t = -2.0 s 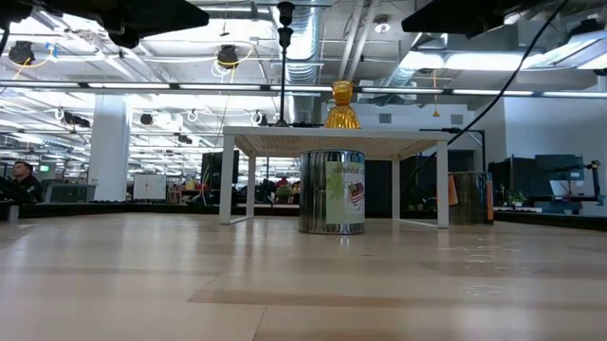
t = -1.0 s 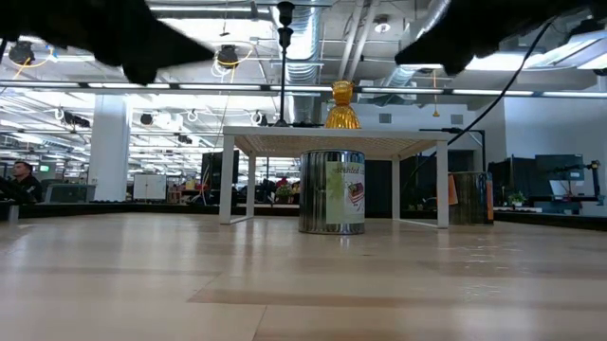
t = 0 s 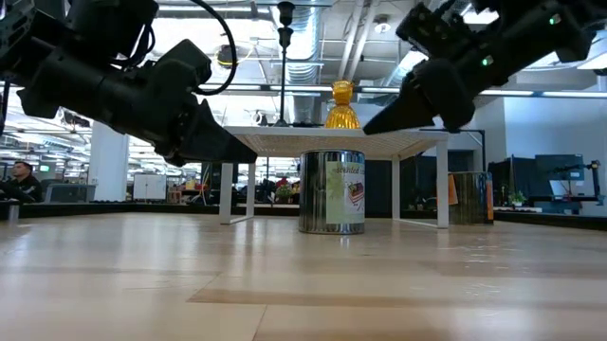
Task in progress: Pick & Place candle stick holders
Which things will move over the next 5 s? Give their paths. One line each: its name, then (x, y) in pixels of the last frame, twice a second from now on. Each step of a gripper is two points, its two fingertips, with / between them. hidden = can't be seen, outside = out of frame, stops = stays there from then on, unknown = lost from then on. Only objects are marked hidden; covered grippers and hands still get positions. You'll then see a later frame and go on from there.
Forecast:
robot's left gripper: (256, 166)/(256, 166) (256, 165)/(256, 165) (262, 178)/(262, 178) (264, 195)/(264, 195) (273, 197)/(273, 197) (259, 179)/(259, 179) (239, 166)/(239, 166) (233, 161)/(233, 161) (222, 152)/(222, 152) (218, 149)/(218, 150) (218, 150)/(218, 150)
robot's right gripper: (365, 130)/(365, 130) (367, 149)/(367, 149) (393, 180)/(393, 180) (404, 169)/(404, 169) (398, 158)/(398, 158) (372, 141)/(372, 141) (368, 135)/(368, 135) (372, 129)/(372, 129) (365, 115)/(363, 114) (366, 131)/(359, 127) (358, 161)/(351, 156)

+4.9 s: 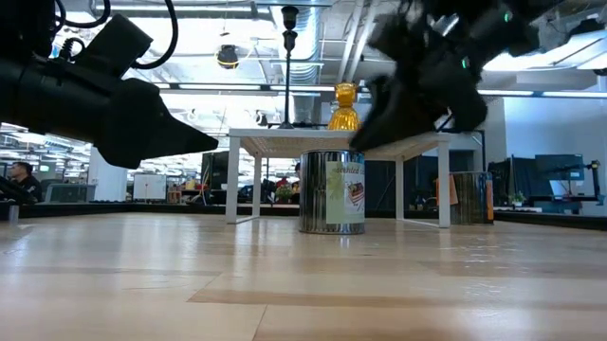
silver candle tin with pale green label: (332, 191) (340, 192) (369, 153) (397, 113) (404, 94) (397, 89) (390, 83) (387, 94) (384, 105) (383, 119) (386, 120)
robot's right gripper: (357, 150)/(351, 146) (357, 164)/(353, 160) (369, 162)/(369, 162) (403, 100)/(403, 100) (412, 15)/(412, 15) (398, 41)/(398, 41) (387, 56)/(387, 56) (387, 72)/(387, 72) (385, 82)/(385, 82) (377, 98)/(377, 98) (379, 100)/(379, 100)

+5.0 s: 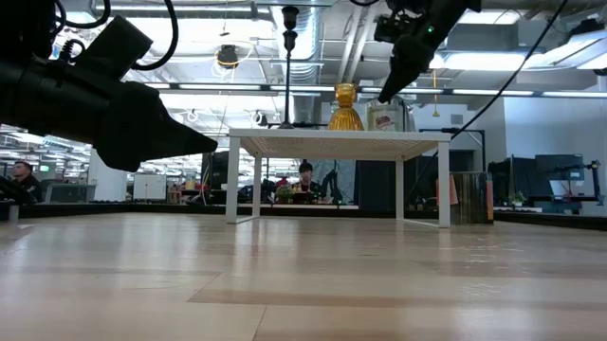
robot's right gripper: (379, 100)/(379, 100) (379, 99)/(379, 99) (384, 70)/(384, 71) (435, 38)/(433, 42) (481, 38)/(477, 43) (502, 96)/(498, 98) (492, 136)/(488, 136) (474, 137)/(473, 135) (470, 144)/(471, 139) (473, 165)/(473, 159) (473, 181)/(472, 172)

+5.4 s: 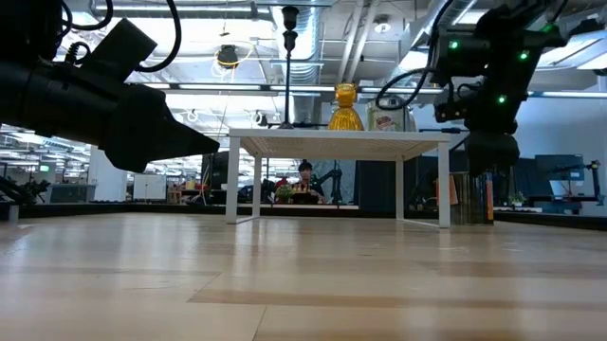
silver candle tin with orange label: (469, 198) (469, 198) (486, 194) (494, 184) (496, 132) (460, 116) (424, 101) (394, 89) (393, 96) (392, 102) (392, 107)
robot's right gripper: (470, 177)/(470, 165) (468, 182)/(469, 175) (476, 183)/(476, 183) (491, 160)/(491, 160) (494, 104)/(494, 104) (453, 62)/(453, 62) (400, 55)/(400, 55) (394, 59)/(394, 59) (394, 70)/(394, 70) (394, 73)/(394, 73) (389, 84)/(389, 84)

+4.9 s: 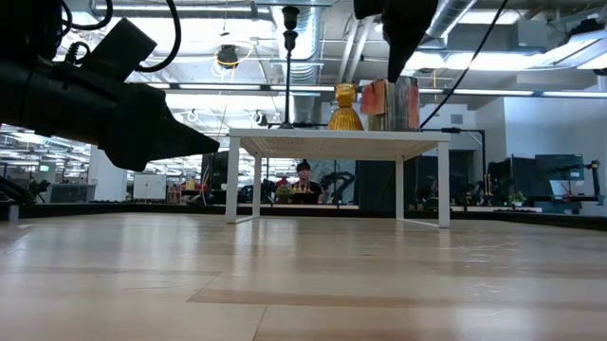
robot's right gripper: (390, 83)/(390, 83) (392, 85)/(392, 85) (391, 87)/(391, 87) (395, 78)/(394, 78) (397, 11)/(396, 15) outside outside outside outside (507, 0)/(507, 0) (496, 28)/(496, 28)

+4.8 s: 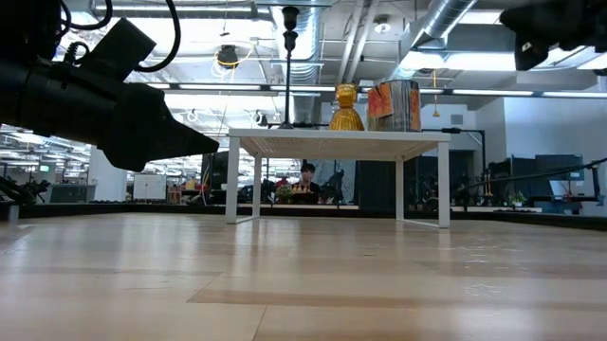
robot's left gripper: (219, 151)/(219, 152) (219, 152)/(219, 152) (221, 151)/(221, 151) (251, 99)/(251, 99) (214, 111)/(214, 111) (207, 69)/(207, 69) (195, 85)/(194, 85) (179, 117)/(179, 116) (168, 124)/(168, 124) stops
robot's right gripper: (503, 15)/(503, 15) (489, 52)/(489, 52) (485, 77)/(485, 77) (485, 78)/(485, 78) (485, 79)/(485, 79) (485, 79)/(485, 79) (484, 86)/(484, 86) stops

